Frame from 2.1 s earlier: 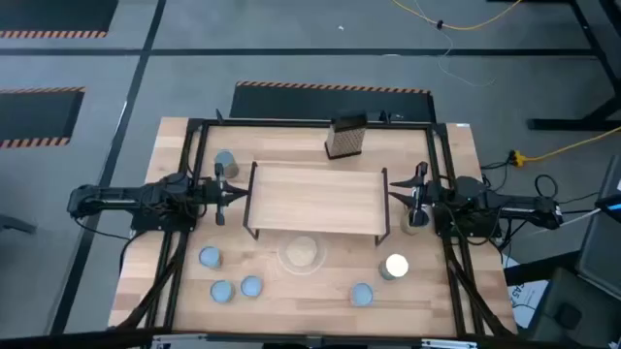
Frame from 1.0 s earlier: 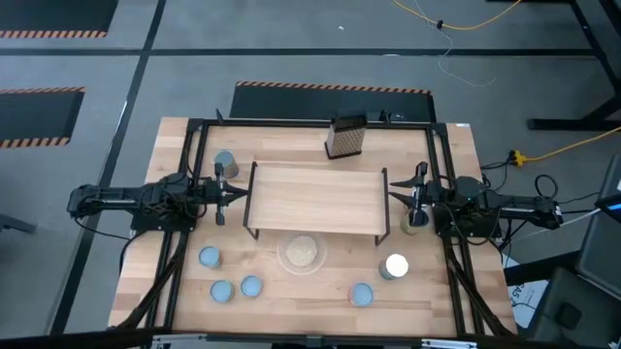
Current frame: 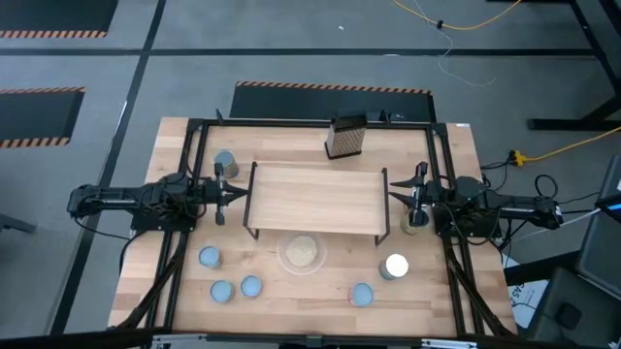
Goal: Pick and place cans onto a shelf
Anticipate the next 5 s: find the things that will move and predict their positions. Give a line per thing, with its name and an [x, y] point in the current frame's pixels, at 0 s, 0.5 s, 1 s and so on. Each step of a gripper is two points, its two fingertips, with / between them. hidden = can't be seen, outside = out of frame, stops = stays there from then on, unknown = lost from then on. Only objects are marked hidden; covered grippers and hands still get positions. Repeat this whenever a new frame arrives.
robot's left gripper: [250, 193]/[250, 193] [246, 177]/[247, 179] [240, 167]/[241, 173] [222, 150]/[224, 156] [219, 128]/[223, 133] [211, 118]/[216, 123] [214, 129]/[219, 133] [225, 133]/[229, 137] [223, 141]/[226, 144] [220, 147]/[223, 151] [220, 151]/[223, 155]

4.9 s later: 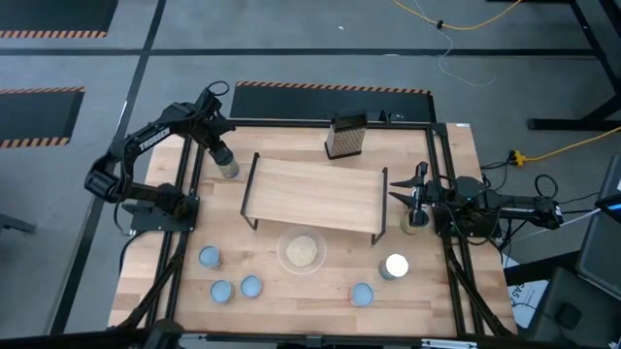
tall can with blue lid: [226, 164] [229, 163] [229, 159] [228, 124] [234, 107] [253, 110] [268, 133] [274, 152] [275, 158] stops
robot's left gripper: [221, 151]/[224, 154] [221, 154]/[221, 154] [222, 147]/[222, 147] [219, 115]/[219, 115] [219, 99]/[219, 99] [236, 104]/[236, 104] [251, 126]/[251, 126] [261, 144]/[261, 144] [266, 151]/[266, 151] stops

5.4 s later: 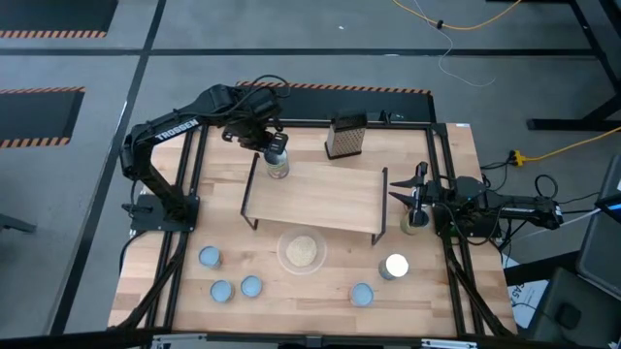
robot's left gripper: [264, 151]/[268, 152] [262, 147]/[265, 148] [233, 163]/[236, 165] [211, 197]/[214, 200] [213, 235]/[215, 238] [213, 262]/[215, 264] [217, 285]/[220, 287] [206, 294]/[209, 297] [209, 291]/[212, 293] [210, 287]/[213, 289] [213, 283]/[216, 285]

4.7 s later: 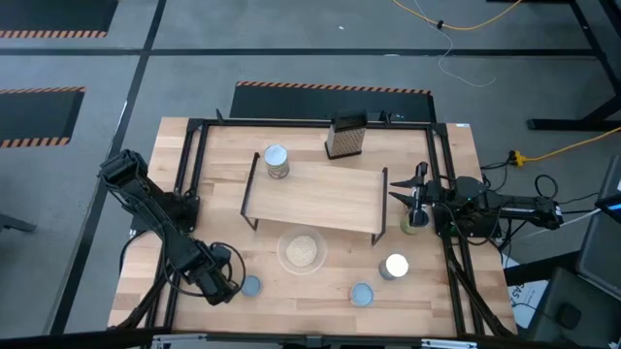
yellow-labelled can with blue lid: hidden hidden hidden hidden [236, 305] [258, 279] [271, 227] [267, 202] stops
robot's left gripper: [212, 285]/[215, 287] [213, 282]/[216, 284] [213, 281]/[214, 282] [217, 286]/[217, 286] [227, 301]/[227, 302] [250, 268]/[250, 268] [263, 215]/[263, 215] [259, 187]/[259, 187] [255, 185]/[256, 185] [259, 188]/[259, 188] [259, 188]/[259, 189]

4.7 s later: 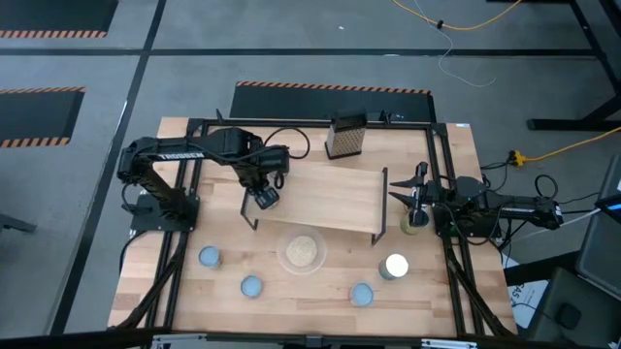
robot's left gripper: [259, 188]/[259, 189] [259, 188]/[259, 189] [258, 187]/[260, 189] [260, 186]/[262, 189] [256, 181]/[258, 184] [241, 168]/[243, 172] [250, 186]/[251, 189] [257, 190]/[257, 194] stops
robot's right gripper: [389, 192]/[390, 184] [389, 192]/[390, 184] [389, 192]/[390, 184] [389, 192]/[390, 184] [389, 192]/[390, 184] [389, 193]/[390, 185] [392, 190]/[392, 182] [401, 180]/[402, 172] [407, 169]/[408, 161] [421, 161]/[424, 148] [417, 171]/[420, 159]

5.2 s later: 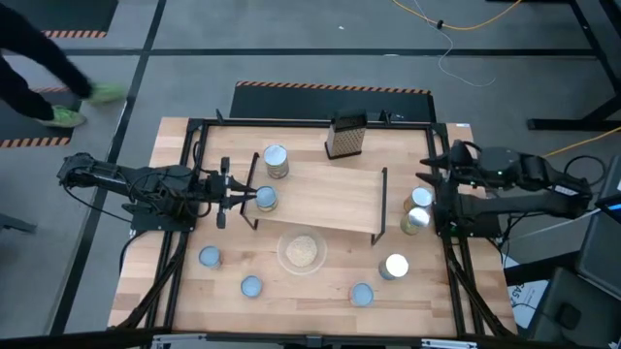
orange-labelled can with blue lid: [418, 201] [418, 201] [418, 201] [418, 201] [418, 201] [418, 201] [418, 200] [418, 200] [418, 200] [419, 195] [418, 182]
robot's right gripper: [415, 175]/[419, 163] [411, 185]/[419, 178] [408, 196]/[418, 189] [408, 201]/[418, 194] [407, 204]/[417, 196] [409, 203]/[416, 198] [412, 202]/[415, 200] [413, 202]/[414, 201] [414, 201]/[415, 201] [418, 196]/[419, 196] [416, 181]/[416, 181]

